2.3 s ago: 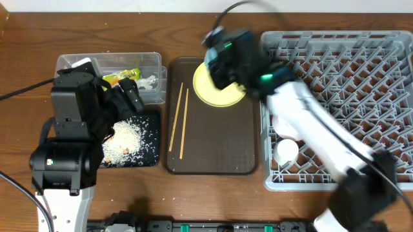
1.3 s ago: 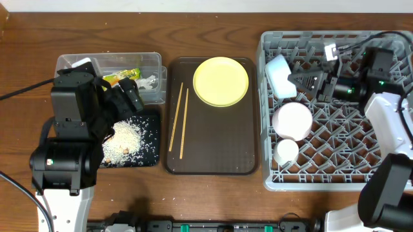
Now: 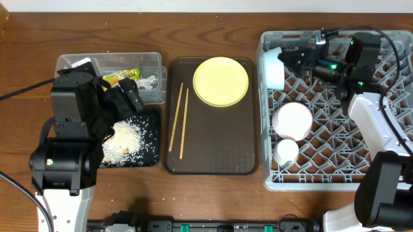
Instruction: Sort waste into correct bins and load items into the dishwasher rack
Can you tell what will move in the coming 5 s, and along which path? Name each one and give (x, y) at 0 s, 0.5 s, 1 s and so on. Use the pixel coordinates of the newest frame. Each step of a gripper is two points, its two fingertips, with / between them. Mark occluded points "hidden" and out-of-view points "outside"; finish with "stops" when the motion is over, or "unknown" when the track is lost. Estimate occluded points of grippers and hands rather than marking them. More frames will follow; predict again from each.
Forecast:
light blue bowl: (274, 68) (278, 73) (282, 78) (286, 82) (286, 82) (286, 82) (286, 82) (287, 85) (288, 87) stops
robot's right gripper: (279, 57)/(279, 57) (290, 68)/(290, 68) (299, 77)/(300, 79) (315, 76)/(315, 81) (289, 67)/(293, 71) (279, 72)/(285, 72) (287, 72)/(293, 72) (285, 71)/(290, 71) (289, 81)/(295, 81) (266, 65)/(275, 64) (211, 90)/(217, 86)

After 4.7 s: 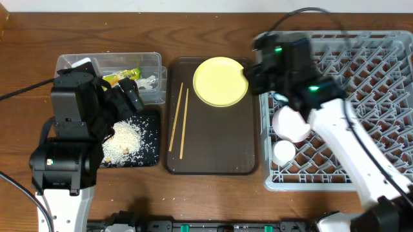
yellow plate: (221, 81) (221, 81) (215, 93) (209, 107) (210, 109) (210, 109) (209, 110) (208, 111) (235, 80) (296, 69) (334, 74)
robot's right gripper: (239, 73)/(247, 71) (203, 91)/(210, 86) (197, 104)/(205, 99) (184, 126)/(191, 121) (210, 92)/(218, 88) (228, 98)/(238, 92) (231, 103)/(237, 99) (233, 99)/(233, 99) (257, 64)/(257, 64) (325, 55)/(325, 55) (370, 62)/(370, 62)

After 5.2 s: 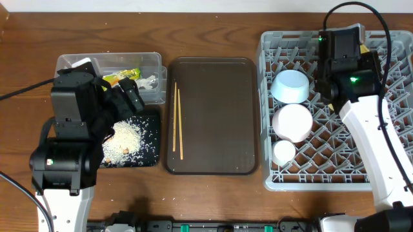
yellow plate: (346, 77) (336, 81) (342, 81) (341, 84) (338, 82) (338, 75) (336, 78) stops
robot's right gripper: (373, 65)/(373, 65) (365, 63)/(365, 63) (379, 63)/(379, 63) (370, 66)/(370, 66) (368, 59)/(368, 59) (366, 58)/(366, 58) (354, 64)/(362, 60) (346, 57)/(371, 47) (254, 58)/(268, 54) (183, 102)/(214, 95) (175, 120)/(181, 118)

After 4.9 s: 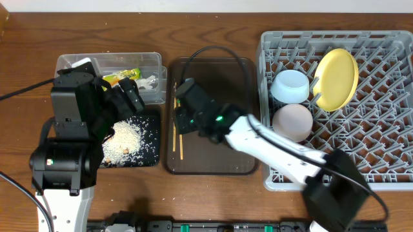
wooden chopstick: (180, 124) (180, 124) (181, 124) (182, 124) (194, 119) (235, 99) (280, 94) (312, 96) (321, 94) (321, 95) (317, 96)
robot's right gripper: (176, 116)/(184, 114) (175, 128)/(179, 128) (180, 128)/(183, 127) (180, 127)/(182, 127) (190, 124)/(190, 124) (226, 101)/(226, 101) (292, 104)/(292, 104) (315, 102)/(315, 102) (325, 97)/(325, 97) (320, 93)/(320, 93) (316, 97)/(316, 97)

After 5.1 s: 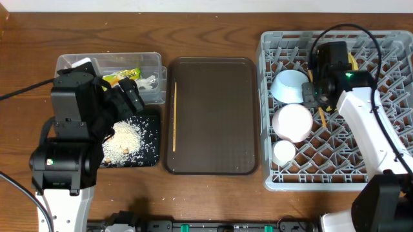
wooden chopstick: (317, 97) (314, 101) (312, 105) (310, 108) stops
wooden chopstick: (175, 117) (175, 117) (175, 117) (175, 117) (175, 117) (175, 117) (175, 117) (181, 117) (200, 100) hidden (308, 92)
robot's right gripper: (316, 96)/(318, 96) (315, 91)/(317, 91) (236, 79)/(241, 80) (178, 111)/(183, 111) (171, 123)/(175, 122) (177, 118)/(181, 117) (174, 118)/(179, 118) (183, 117)/(183, 117) (203, 100)/(203, 100) (275, 90)/(275, 90) (308, 95)/(308, 95)

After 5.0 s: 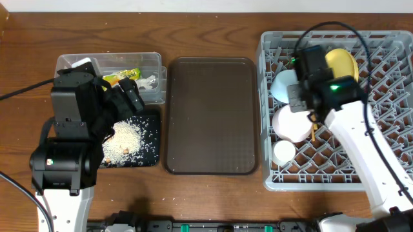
wooden chopstick: (308, 92) (323, 92) (316, 93) (310, 94) (311, 95) (312, 96) (313, 97) (313, 99) (318, 93) (320, 90) (319, 89)
robot's right gripper: (308, 95)/(308, 95) (324, 94)/(324, 94) (318, 93)/(318, 93) (311, 96)/(320, 96) (311, 107)/(316, 107) (307, 114)/(313, 115) (312, 121)/(315, 122) (312, 124)/(312, 124) (322, 116)/(322, 116) (323, 111)/(323, 111) (324, 109)/(324, 109)

